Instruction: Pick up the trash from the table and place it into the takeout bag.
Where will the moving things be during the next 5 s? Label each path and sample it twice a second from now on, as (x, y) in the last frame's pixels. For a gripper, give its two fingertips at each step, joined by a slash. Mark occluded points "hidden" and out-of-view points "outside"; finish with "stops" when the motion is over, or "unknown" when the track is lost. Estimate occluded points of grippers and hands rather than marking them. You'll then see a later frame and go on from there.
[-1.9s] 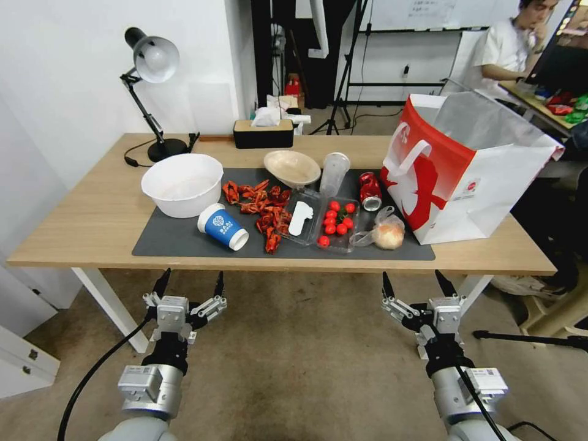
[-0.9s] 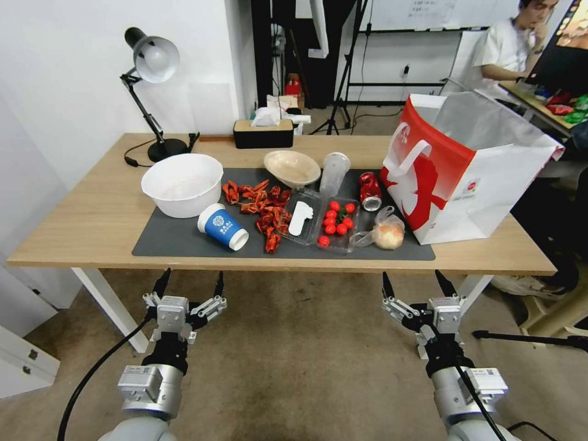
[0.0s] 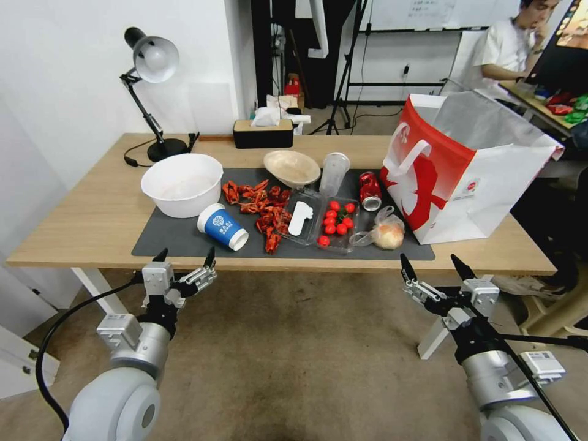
bun in clear plastic bag: (384, 232) (384, 232) (384, 232) (384, 232) (384, 232) (384, 232) (386, 230) (389, 226) (387, 207) (413, 152) (469, 100)
robot's left gripper: (168, 251)/(213, 249) (165, 254)/(211, 251) (166, 252)/(211, 250) (163, 256)/(208, 252) (159, 258)/(204, 254) (158, 259)/(204, 254) (157, 258)/(202, 253) (156, 257)/(202, 252) (153, 255)/(199, 249) stops
robot's right gripper: (453, 254)/(404, 254) (446, 260)/(399, 260) (431, 243)/(387, 248) (413, 221)/(373, 228) (407, 222)/(370, 226) (409, 227)/(372, 229) (404, 229)/(376, 231) (395, 233)/(387, 233) (393, 215)/(390, 215) (421, 157)/(418, 158) (486, 99)/(482, 99)

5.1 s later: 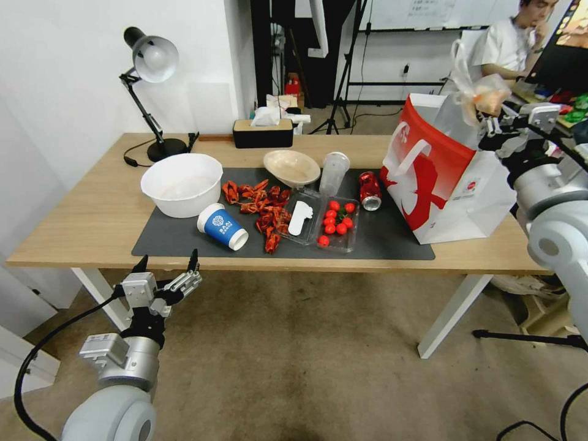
bun in clear plastic bag: (481, 90) (487, 104) (467, 131) hidden hidden hidden hidden hidden hidden hidden hidden
robot's right gripper: (492, 100)/(488, 100) (506, 110)/(482, 111) (522, 115)/(471, 117) (521, 111)/(469, 113) (504, 104)/(453, 106) (451, 171)/(405, 178) (450, 235)/(404, 237) (446, 260)/(401, 260) (446, 261)/(401, 261) (429, 246)/(386, 249) (388, 206)/(350, 212)

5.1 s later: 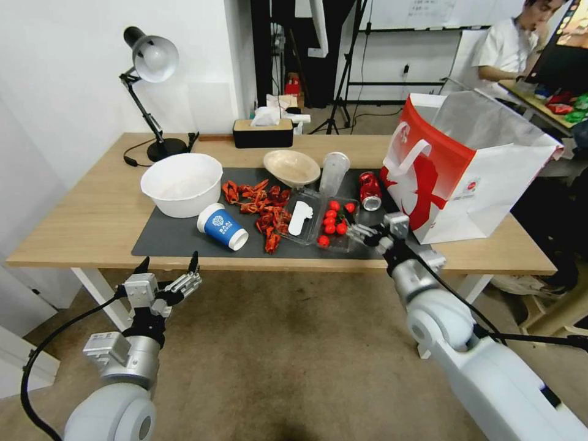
crushed red soda can: (370, 191) hidden hidden hidden (370, 191) (370, 191) (370, 191) (370, 191) (372, 190) (378, 186) (381, 175)
robot's right gripper: (384, 202)/(346, 208) (369, 187)/(332, 192) (374, 179)/(337, 183) (384, 177)/(347, 181) (388, 183)/(352, 187) (390, 186)/(355, 188) (392, 193)/(358, 194) (392, 194)/(358, 195) (384, 195)/(364, 195) (381, 196)/(368, 196) (379, 189)/(373, 189)

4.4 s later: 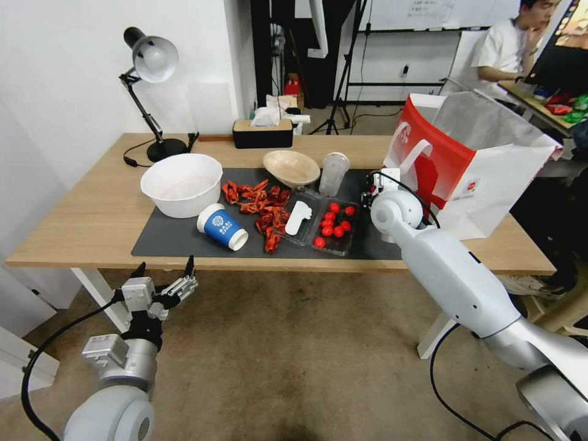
crushed red soda can: (378, 188) (380, 178) (383, 167) (385, 156) (386, 163) (395, 173) (406, 184) (431, 166) (466, 128) (501, 91) hidden
robot's right gripper: (380, 196)/(368, 196) (379, 191)/(372, 191) (381, 181)/(375, 181) (385, 165)/(378, 166) (384, 173)/(378, 174) (399, 187)/(392, 188) (407, 200)/(399, 201) (414, 193)/(406, 194) (461, 115)/(452, 115) (499, 105)/(487, 105) (508, 113)/(467, 113)

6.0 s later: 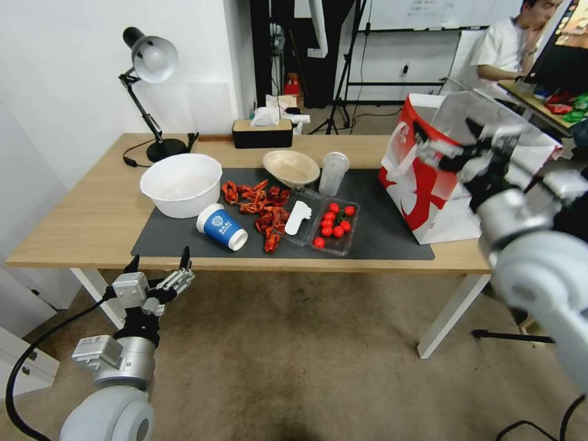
robot's left gripper: (140, 256)/(187, 248) (140, 257)/(187, 248) (146, 260)/(192, 252) (147, 263)/(192, 255) (148, 263)/(193, 255) (144, 263)/(190, 254) (141, 262)/(188, 253) (133, 263)/(181, 253) (130, 264)/(178, 253) stops
robot's right gripper: (470, 117)/(418, 119) (450, 180)/(402, 181) (444, 240)/(399, 238) (439, 253)/(393, 250) (434, 258)/(388, 254) (414, 241)/(371, 239) (411, 201)/(369, 202) (391, 181)/(352, 182) (373, 187)/(336, 189) (364, 171)/(328, 171) (362, 163)/(326, 163)

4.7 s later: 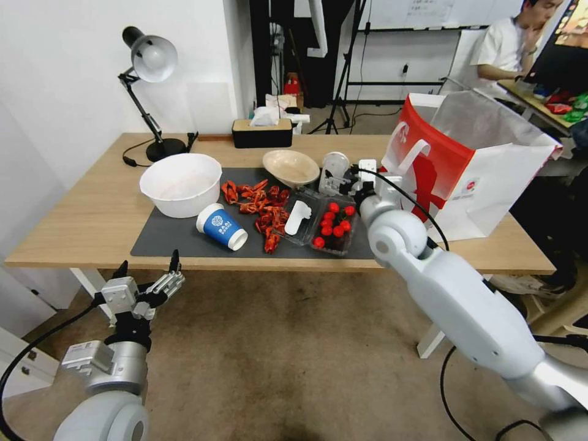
clear plastic cup: (334, 175) (334, 175) (334, 175) (334, 175) (334, 175) (334, 175) (335, 175) (335, 173) (341, 163) (354, 153) (359, 159)
robot's right gripper: (363, 168)/(327, 168) (360, 163)/(325, 164) (359, 165)/(325, 167) (357, 166)/(324, 170) (353, 168)/(320, 174) (352, 171)/(321, 178) (352, 173)/(323, 178) (346, 178)/(330, 181) (345, 172)/(338, 173) (355, 161)/(351, 162) (367, 178)/(365, 178)

